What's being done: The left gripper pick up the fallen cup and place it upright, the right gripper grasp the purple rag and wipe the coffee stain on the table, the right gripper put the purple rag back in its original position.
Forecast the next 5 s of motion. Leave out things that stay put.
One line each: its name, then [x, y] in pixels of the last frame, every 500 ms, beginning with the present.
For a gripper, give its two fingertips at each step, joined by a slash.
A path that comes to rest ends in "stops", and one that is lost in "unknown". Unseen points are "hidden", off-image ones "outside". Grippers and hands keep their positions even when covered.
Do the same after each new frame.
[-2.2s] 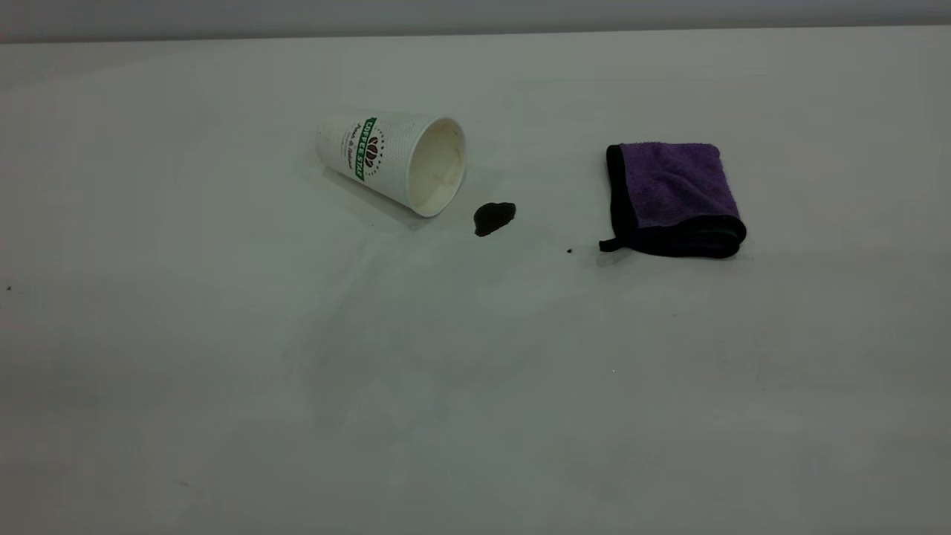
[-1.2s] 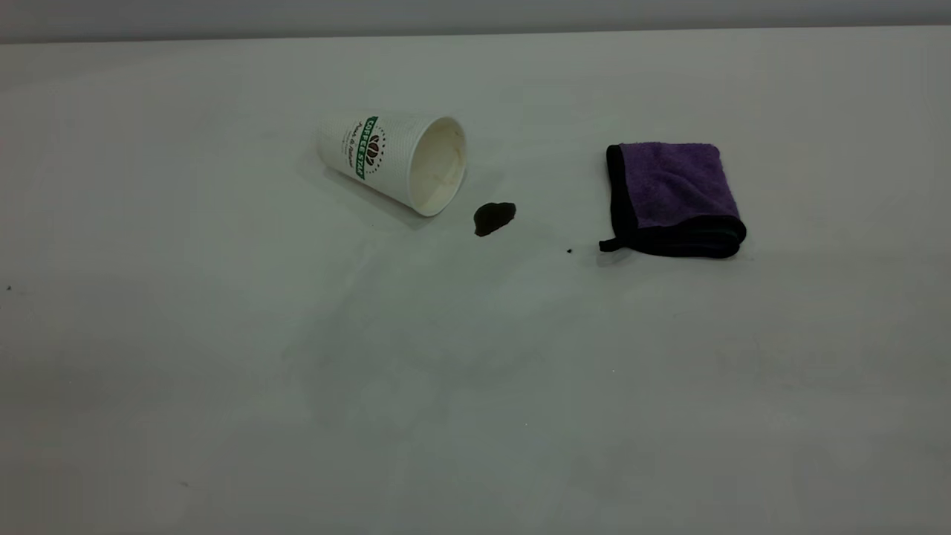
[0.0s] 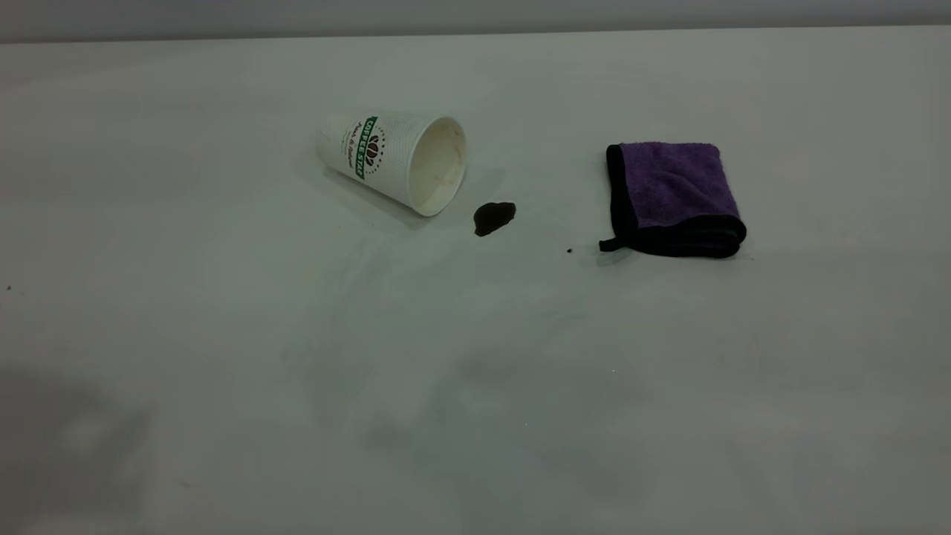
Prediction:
white paper cup: [394, 160] [394, 160] [394, 160] [394, 160] [394, 160] [394, 160] [384, 158] [368, 155] [340, 150] [307, 106] [329, 133]
robot's left gripper: outside [142, 24]/[212, 21] [315, 75]/[388, 105] [409, 58]/[471, 97] [395, 81]/[452, 120] [392, 106]/[445, 146] [397, 103]/[434, 129] [394, 105]/[424, 125] [347, 96]/[349, 97] [275, 54]/[278, 55] [283, 85]/[285, 85]

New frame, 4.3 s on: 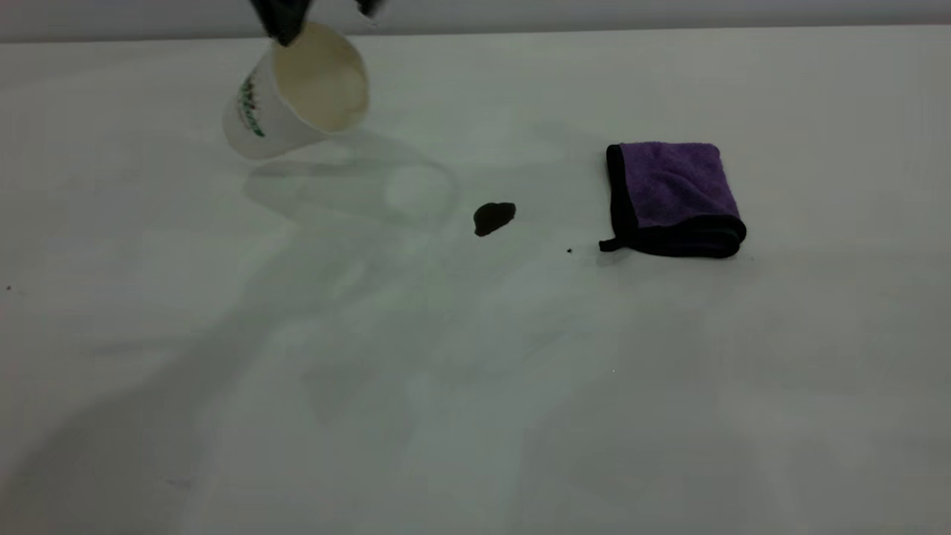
white paper cup: [297, 94] [320, 122] [333, 136] stops
robot's left gripper: [282, 33]/[284, 34] [290, 54]/[292, 54] [288, 95]/[290, 95] [272, 91]/[302, 84] outside outside outside outside outside outside outside

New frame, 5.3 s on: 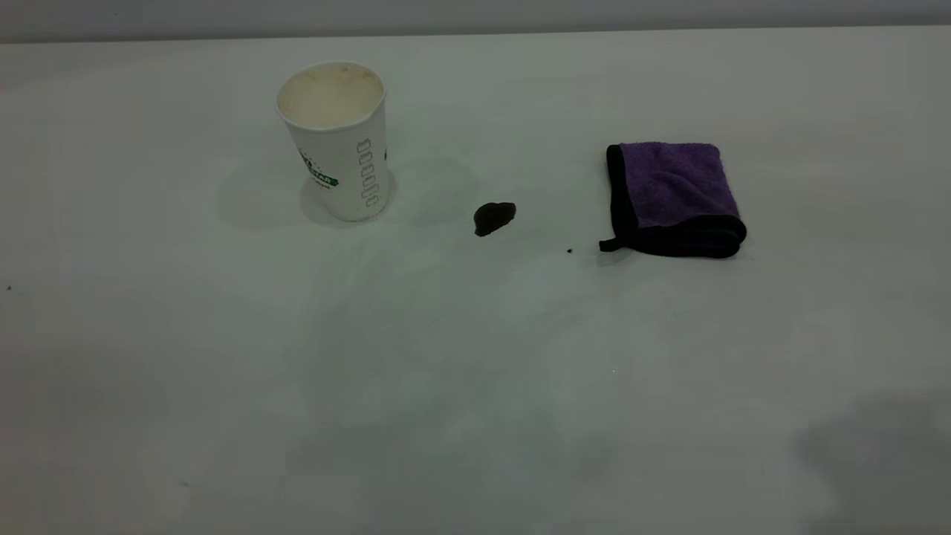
purple rag with black trim: [673, 201] [673, 201] [673, 201] [673, 201] [673, 201] [641, 212] [578, 233] [515, 254] [452, 318] [462, 275] [576, 199]
robot's right gripper: outside [814, 127]/[864, 110] [653, 135]/[692, 120] [630, 178]/[660, 160] [668, 170]/[699, 154] [679, 188]/[686, 184] [580, 191]/[582, 189] [523, 210]/[525, 208] [453, 300]/[455, 297] [465, 245]/[468, 242] [599, 174]/[603, 172]

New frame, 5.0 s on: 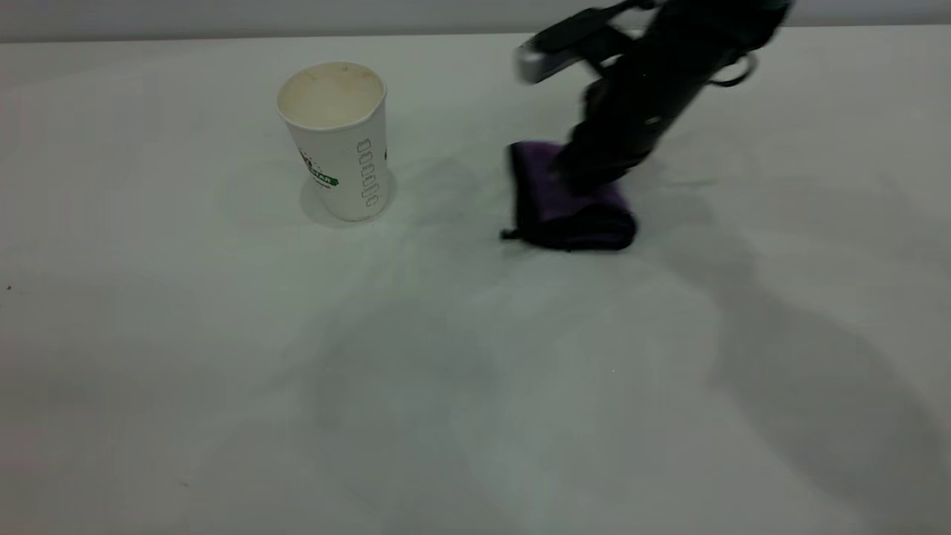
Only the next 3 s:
purple rag with black trim: [569, 199] [654, 201] [691, 202] stops
robot's right gripper: [586, 177]/[590, 175] [704, 197]/[727, 195] [697, 68]/[731, 72] outside outside outside outside

